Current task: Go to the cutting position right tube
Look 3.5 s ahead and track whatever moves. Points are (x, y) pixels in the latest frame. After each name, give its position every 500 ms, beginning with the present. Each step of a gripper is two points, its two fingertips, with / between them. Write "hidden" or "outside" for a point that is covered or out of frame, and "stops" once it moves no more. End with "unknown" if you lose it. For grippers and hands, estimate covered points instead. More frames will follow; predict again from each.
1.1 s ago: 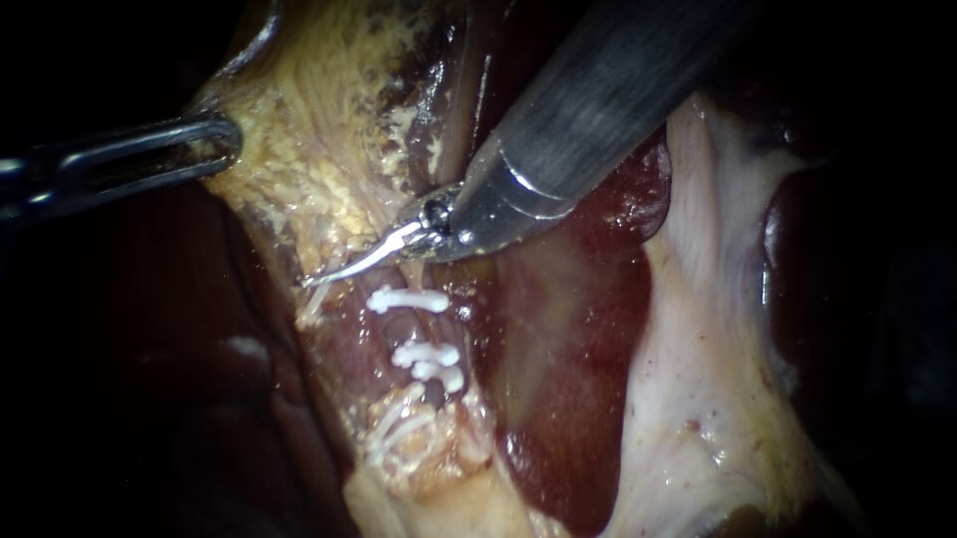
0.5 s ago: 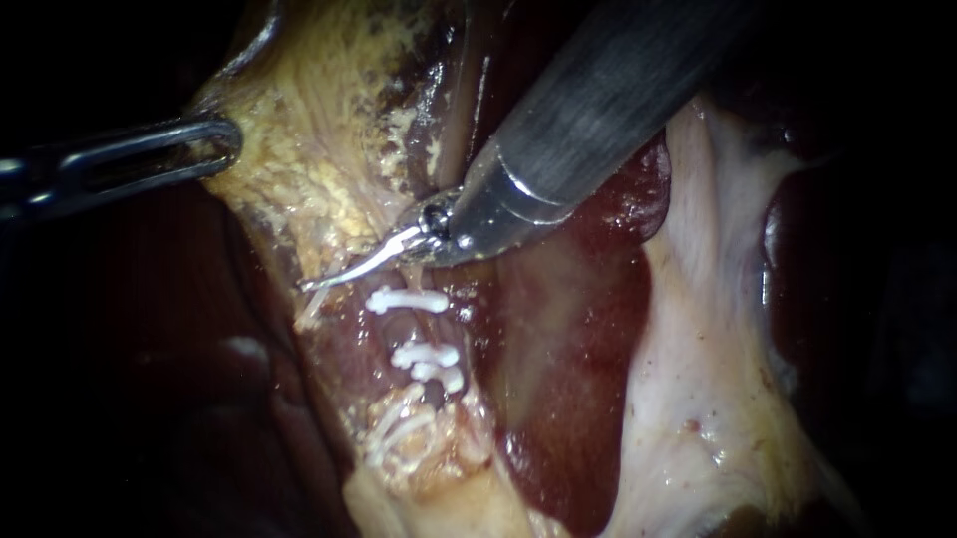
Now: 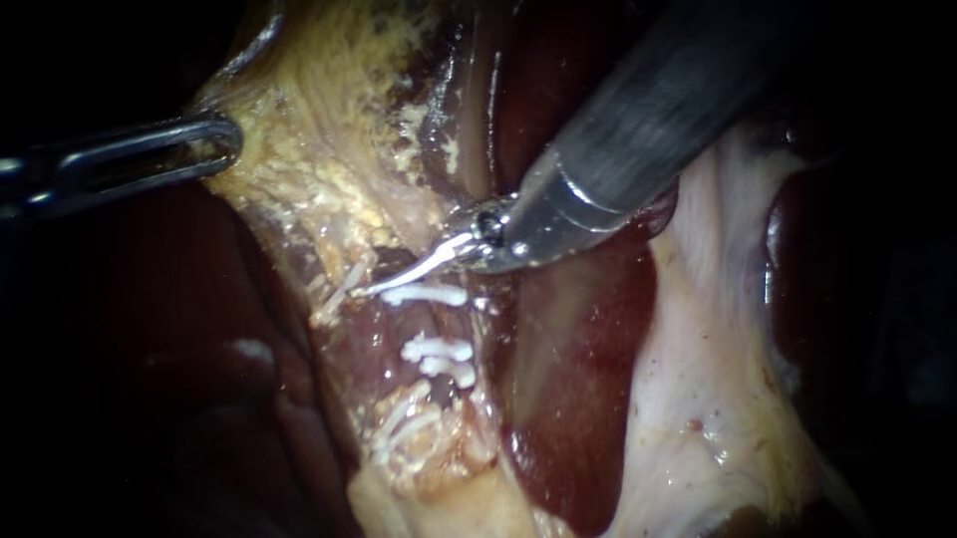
right gripper: (356, 293)/(380, 267) (393, 313)/(411, 284) (431, 332)/(443, 300) (458, 348)/(466, 313) (441, 351)/(455, 318) (419, 362)/(438, 328) (396, 365)/(417, 331) (374, 367)/(396, 334)

